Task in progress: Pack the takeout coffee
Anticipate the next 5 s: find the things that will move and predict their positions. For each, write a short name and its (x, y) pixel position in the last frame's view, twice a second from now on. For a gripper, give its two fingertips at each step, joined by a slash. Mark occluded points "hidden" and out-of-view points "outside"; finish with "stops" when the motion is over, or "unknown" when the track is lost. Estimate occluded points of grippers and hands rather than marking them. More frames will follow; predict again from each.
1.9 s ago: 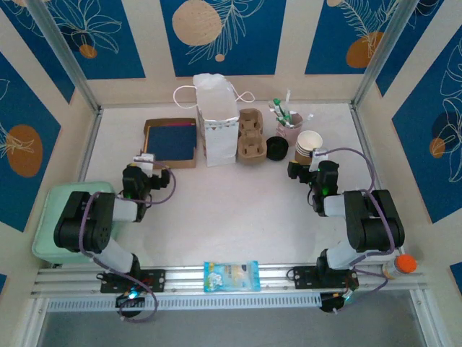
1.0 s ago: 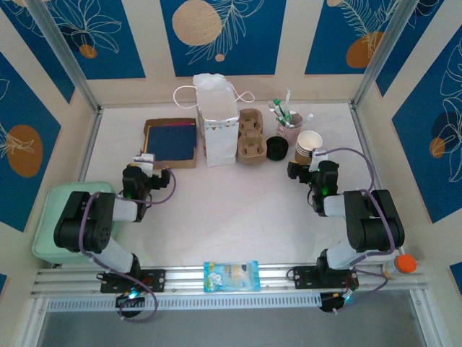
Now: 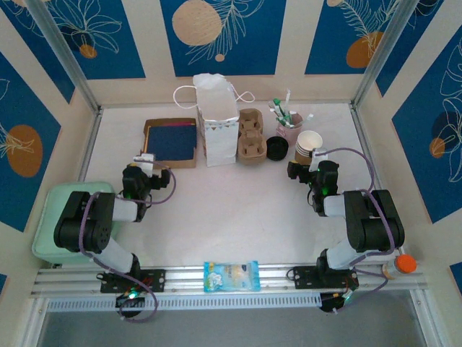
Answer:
robot's left gripper: (140, 165)/(164, 167) (140, 165)/(164, 167) (138, 164)/(163, 166) (129, 161)/(156, 158) (137, 172)/(162, 166) (144, 175)/(169, 171) (156, 187)/(180, 185) (164, 197)/(187, 195) (167, 198)/(190, 197) stops
robot's right gripper: (295, 162)/(318, 162) (295, 162)/(318, 162) (295, 162)/(319, 162) (306, 148)/(330, 156) (305, 160)/(326, 172) (302, 154)/(323, 165) (301, 149)/(320, 159) (315, 139)/(331, 148) (317, 145)/(328, 151) (318, 147)/(327, 152) (322, 148)/(331, 154)

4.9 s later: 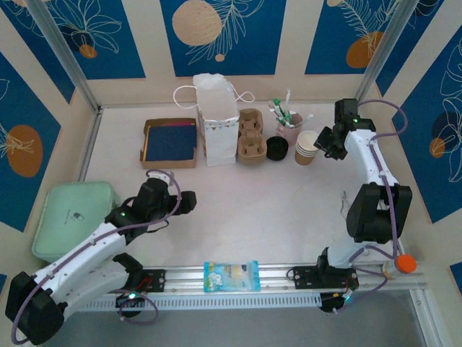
brown paper cup: (308, 145) (308, 145) (308, 145) (308, 145) (307, 144) (305, 143) (305, 143) (305, 143) (312, 141) (318, 140) (326, 128)
stack of paper cups: (307, 149) (307, 149) (307, 149) (307, 149) (306, 148) (304, 147) (305, 148) (305, 148) (310, 148) (315, 147) (317, 147)
robot's right gripper: (321, 147)/(330, 153) (325, 150)/(334, 156) (323, 149)/(332, 155) (319, 141)/(327, 147) (317, 144)/(321, 146) (319, 144)/(320, 144) (318, 143)/(322, 145) (318, 144)/(321, 146) (322, 145)/(322, 145) (332, 143)/(333, 144) (339, 135)/(339, 135)

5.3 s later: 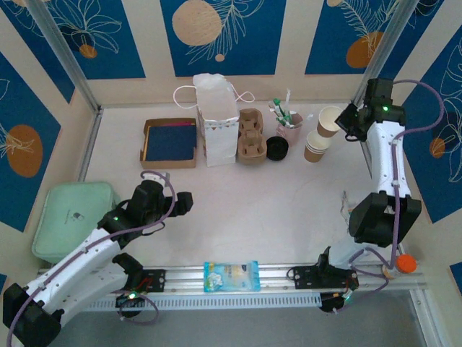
brown paper cup: (330, 121) (309, 122) (269, 164) (255, 190) (249, 193) (246, 195) stops
robot's right gripper: (345, 126)/(345, 127) (326, 126)/(326, 126) (283, 167)/(283, 167) (269, 186)/(269, 186) (261, 189)/(261, 189) (260, 189)/(260, 189) (258, 190)/(259, 190) (257, 190)/(267, 189) (280, 162)/(290, 165) (283, 147)/(291, 152) (281, 149)/(288, 154)

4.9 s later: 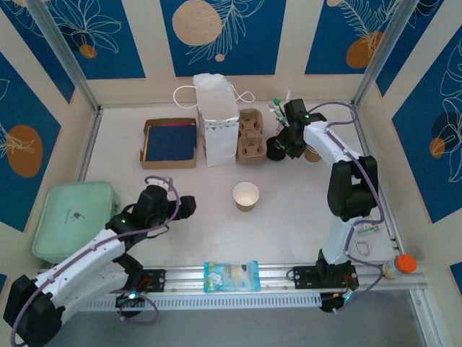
black cup lid: (277, 147) (277, 147) (277, 147) (277, 146) (276, 145) (275, 143) (276, 141) (272, 146) (253, 155) (239, 165) (235, 169)
robot's left gripper: (170, 202)/(192, 200) (168, 202)/(191, 200) (167, 202)/(190, 201) (167, 202)/(190, 201) (167, 202)/(190, 201) (167, 202)/(190, 201) (166, 202)/(189, 201) (173, 201)/(194, 202) (201, 183)/(217, 188) (216, 172)/(227, 176) (221, 169)/(228, 172)
robot's right gripper: (281, 148)/(288, 153) (279, 148)/(286, 153) (280, 149)/(286, 154) (281, 150)/(285, 154) (282, 151)/(284, 153) (283, 151)/(285, 153) (286, 147)/(287, 148) (287, 154)/(289, 155) (266, 160)/(268, 161) (252, 167)/(254, 167) (248, 170)/(250, 170)

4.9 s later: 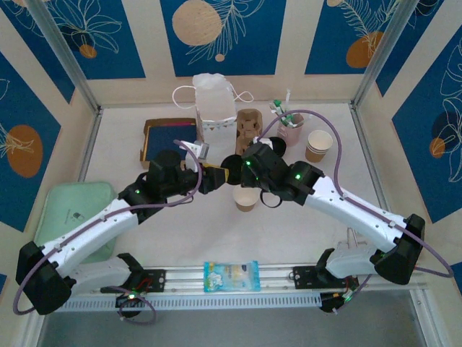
black cup lid: (235, 169) (236, 170) (237, 170) (235, 169) (228, 171) (239, 171) (249, 168) (250, 167) stops
robot's left gripper: (220, 169)/(228, 172) (224, 170)/(227, 172) (226, 171)/(226, 171) (225, 171)/(225, 171) (215, 170)/(215, 170) (229, 178)/(230, 178) (245, 177)/(245, 177) (247, 177)/(247, 177) (247, 178)/(247, 178) (247, 179)/(248, 179) (239, 174)/(252, 186)
robot's right gripper: (248, 170)/(250, 170) (249, 170)/(251, 170) (250, 171)/(252, 171) (242, 171)/(254, 171) (259, 161)/(274, 164) (271, 160)/(280, 168) (263, 160)/(269, 168) (262, 160)/(265, 166) (262, 161)/(263, 163) stops

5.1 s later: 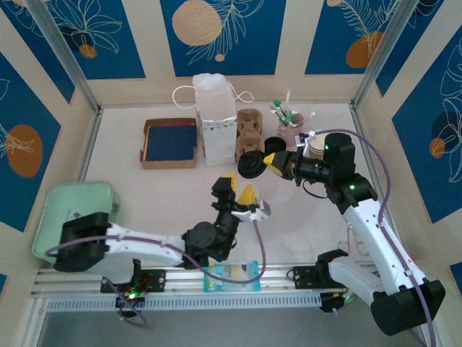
black cup lid: (252, 164) (257, 168) (254, 181) (250, 190) (249, 190) (248, 192) (247, 193) (247, 193) stops
robot's left gripper: (233, 174)/(248, 186) (198, 163)/(218, 177) (208, 183)/(222, 188) (211, 189)/(225, 191) (211, 190)/(225, 192) (211, 191)/(224, 192) (211, 190)/(224, 192) (211, 190)/(224, 192) (211, 193)/(223, 195) stops
robot's right gripper: (266, 160)/(266, 160) (272, 165)/(272, 165) (267, 176)/(267, 176) (262, 186)/(262, 186) (261, 186)/(261, 186) (260, 189)/(260, 189) (260, 191)/(261, 192) (260, 193)/(262, 195) (260, 195)/(261, 198) stops

